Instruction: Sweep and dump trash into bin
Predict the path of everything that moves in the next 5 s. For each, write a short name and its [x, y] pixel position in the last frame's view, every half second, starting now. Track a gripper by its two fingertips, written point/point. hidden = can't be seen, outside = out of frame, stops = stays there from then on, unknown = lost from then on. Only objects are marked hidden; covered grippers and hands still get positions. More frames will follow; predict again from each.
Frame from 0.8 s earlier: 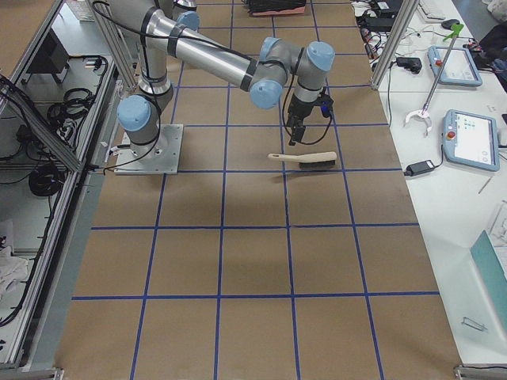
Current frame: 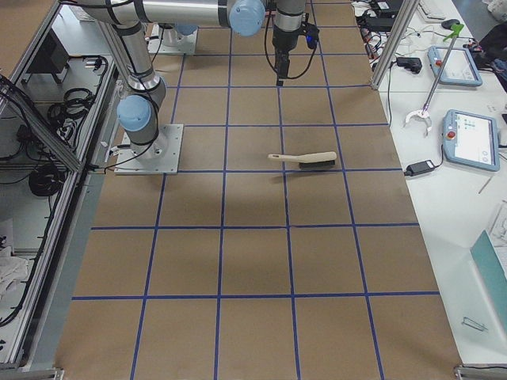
beige dustpan: hidden hidden [311, 10] [310, 17] [307, 30] [304, 43] [303, 44] stops
robot's left gripper: outside outside outside [304, 10]/[302, 10] [302, 27]/[300, 26] [304, 32]/[302, 31] [304, 34]/[303, 33] [304, 35]/[302, 34] [304, 36]/[302, 35] [307, 36]/[299, 35] [312, 31]/[297, 29]
robot's right gripper: [278, 69]/[279, 85] [273, 47]/[273, 62] [275, 43]/[275, 58] stops

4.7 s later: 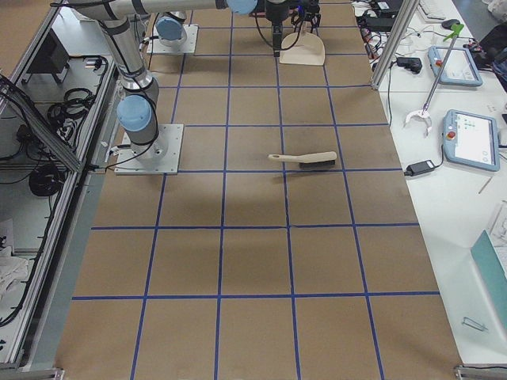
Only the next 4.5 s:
robot's left gripper: [311, 35]/[296, 33] [313, 27]/[297, 25] [311, 6]/[294, 6] outside outside outside outside outside outside outside

